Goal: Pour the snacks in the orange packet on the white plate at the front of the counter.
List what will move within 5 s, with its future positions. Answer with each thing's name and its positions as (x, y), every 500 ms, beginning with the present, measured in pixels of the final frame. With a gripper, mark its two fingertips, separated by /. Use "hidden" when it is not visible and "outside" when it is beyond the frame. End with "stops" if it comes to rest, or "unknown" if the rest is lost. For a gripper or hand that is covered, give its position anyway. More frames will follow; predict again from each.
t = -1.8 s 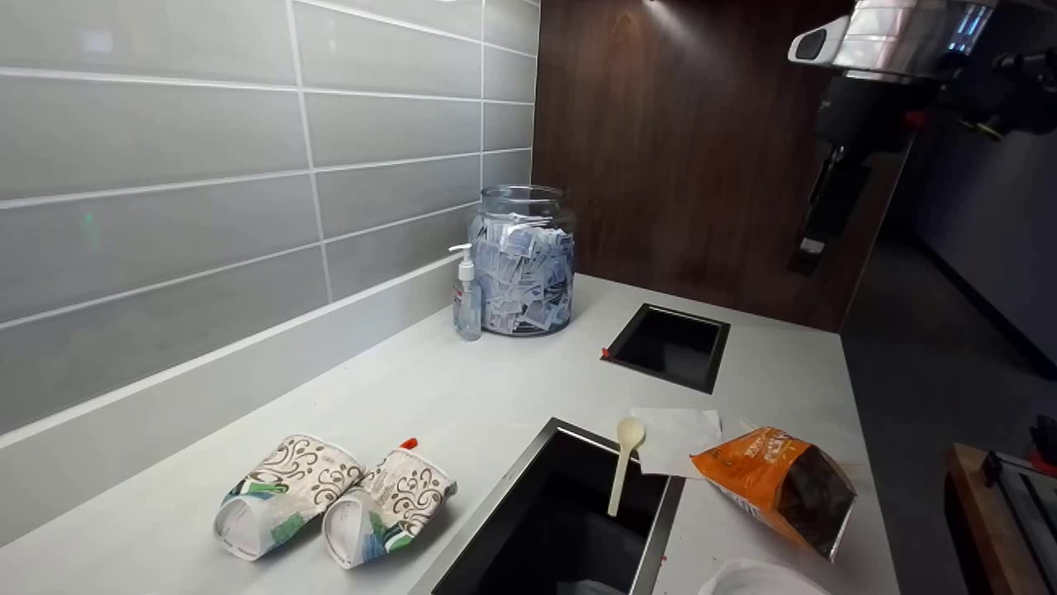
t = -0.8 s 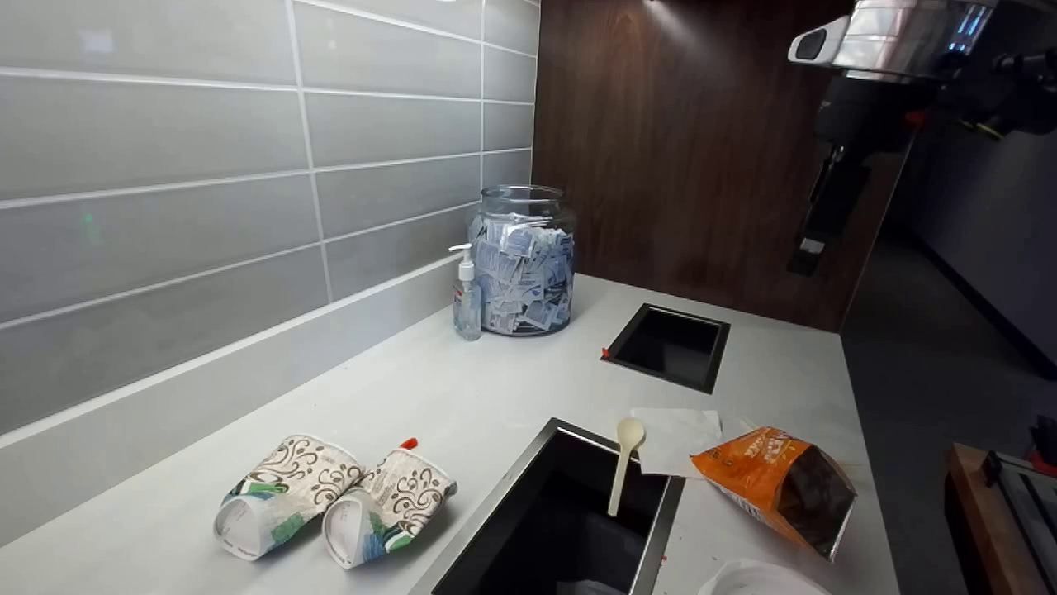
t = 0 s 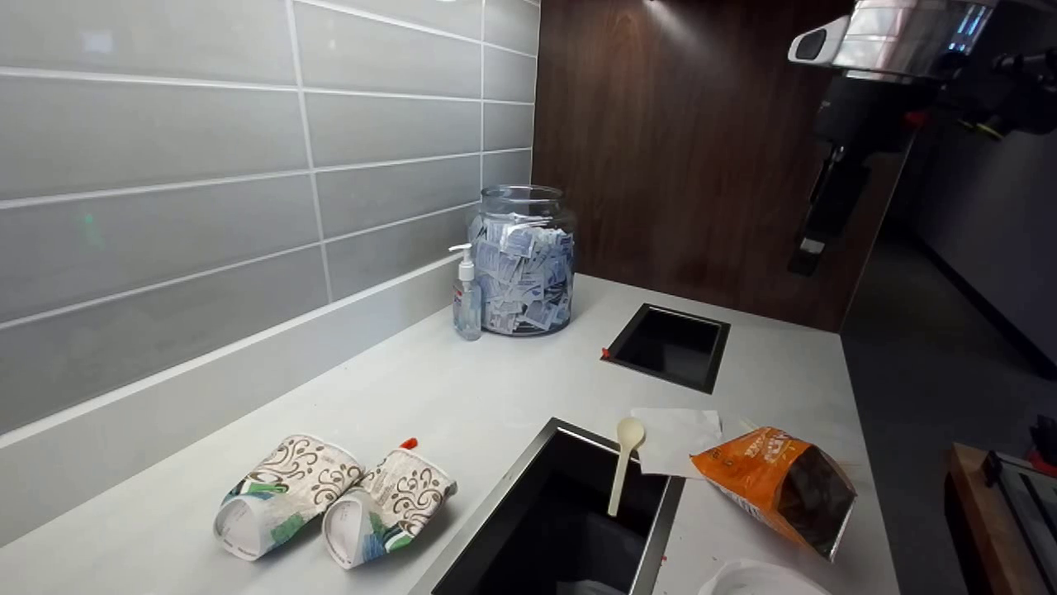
gripper: (801, 246)/(798, 273) (801, 246)/(798, 273) (805, 262)/(794, 288) (824, 332)/(783, 356) (831, 385)/(776, 411) (835, 391)/(777, 415) (843, 419)/(777, 436) (837, 439)/(768, 452) (815, 457)/(769, 463) (786, 458)/(783, 458) (775, 440)/(774, 440)

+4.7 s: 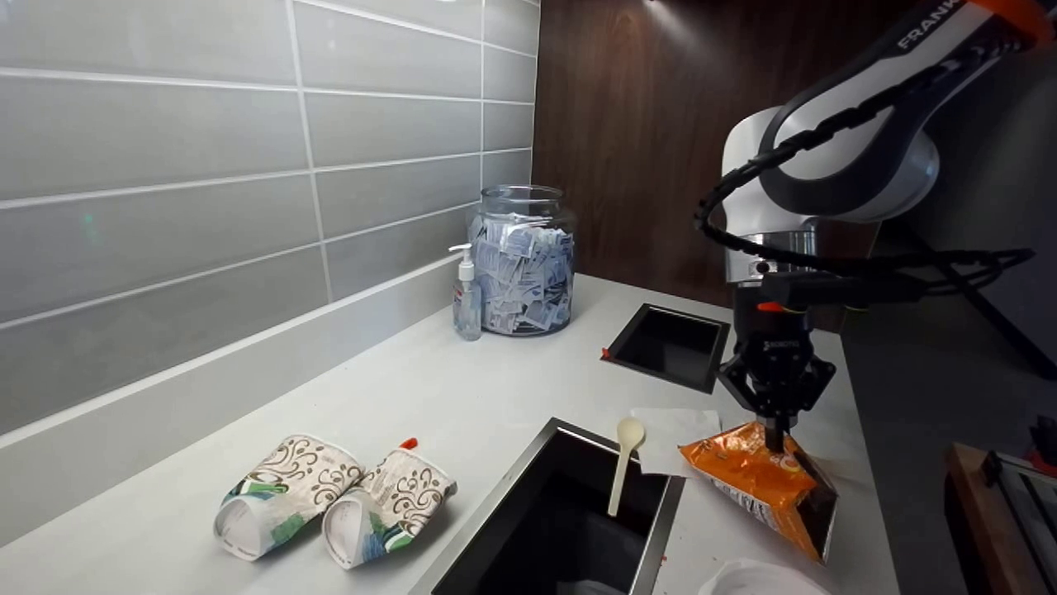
orange snack packet: (768, 483) (762, 465) (762, 462) (764, 464) (765, 464) (757, 462) (734, 469) (731, 493) (737, 522) (742, 542) (746, 555)
gripper: (780, 450)/(779, 451) (771, 432)/(770, 432) (768, 430)/(768, 430) (768, 432)/(768, 432) (769, 433)/(769, 433) (756, 428)/(756, 428) (732, 433)/(732, 433) (722, 461)/(723, 462) (726, 469)/(727, 470) (754, 508)/(754, 508) (776, 538)/(777, 538)

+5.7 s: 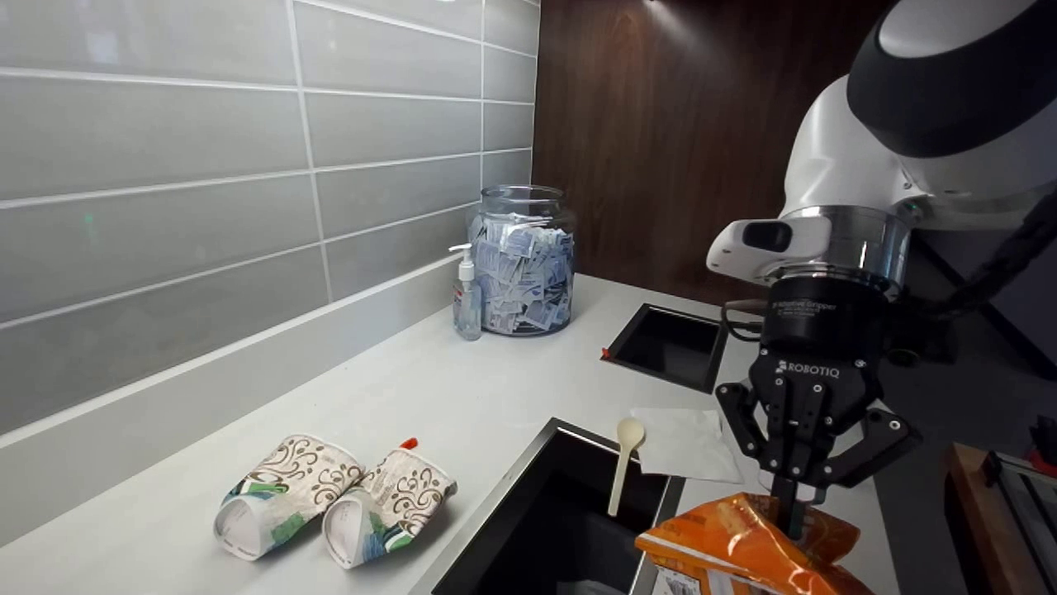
orange snack packet: (751, 574) (764, 539) (777, 504) (791, 470) (819, 453) (842, 456) (858, 465) (838, 472) (774, 468) (762, 431) (775, 417)
golden snack chips: hidden hidden hidden (762, 589) (704, 567) stops
gripper: (785, 538)/(786, 539) (780, 532)/(781, 533) (782, 521)/(783, 522) (780, 436)/(782, 436) (799, 421)/(801, 421) (814, 423)/(816, 423) (827, 430)/(829, 430) (834, 442)/(836, 443) (782, 439)/(783, 439) (772, 403)/(773, 404) (777, 366)/(778, 366)

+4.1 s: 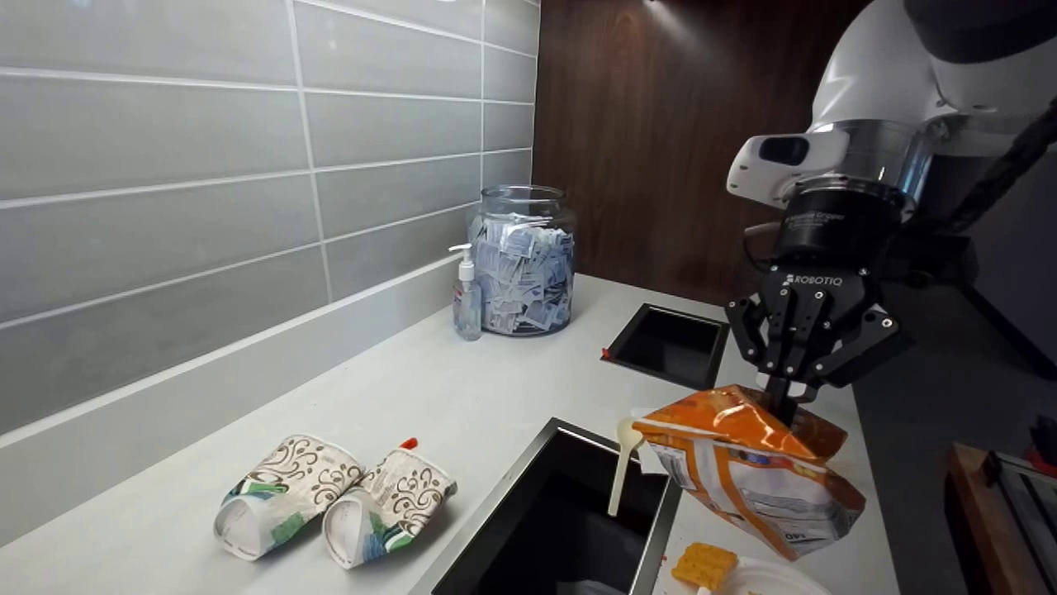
orange snack packet: (753, 466) (765, 418) (779, 418) (793, 421) (797, 425) (774, 431) (753, 434) (735, 436) stops
gripper: (774, 432)/(775, 433) (775, 392)/(776, 392) (780, 361)/(781, 361) (796, 374)/(796, 375) (802, 402)/(802, 402) (778, 409)/(779, 411) (760, 390)/(769, 416) (736, 356)/(749, 400) (727, 327)/(735, 369) (748, 293)/(754, 331) (789, 292)/(803, 329)

